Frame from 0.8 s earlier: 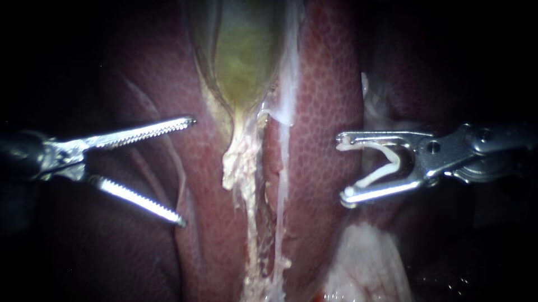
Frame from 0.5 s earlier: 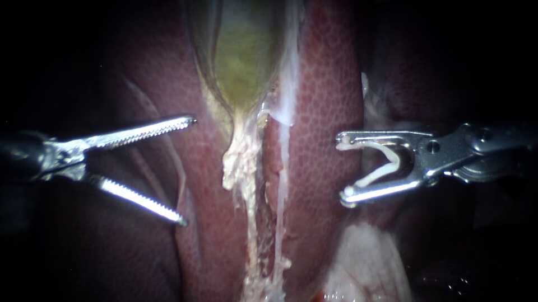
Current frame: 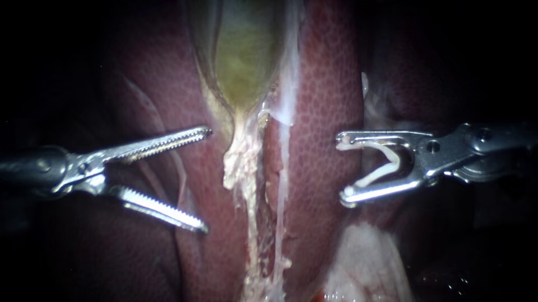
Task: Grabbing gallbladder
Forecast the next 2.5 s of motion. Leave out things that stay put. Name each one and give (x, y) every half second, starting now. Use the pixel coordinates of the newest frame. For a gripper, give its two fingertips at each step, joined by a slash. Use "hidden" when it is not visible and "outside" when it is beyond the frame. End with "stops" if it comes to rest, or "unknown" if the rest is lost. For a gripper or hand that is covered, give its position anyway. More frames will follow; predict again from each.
left gripper: (210, 132)/(207, 230) (233, 141)/(238, 225) (228, 146)/(231, 197) (223, 151)/(224, 170) (211, 150)/(211, 155) (198, 146)/(198, 151)

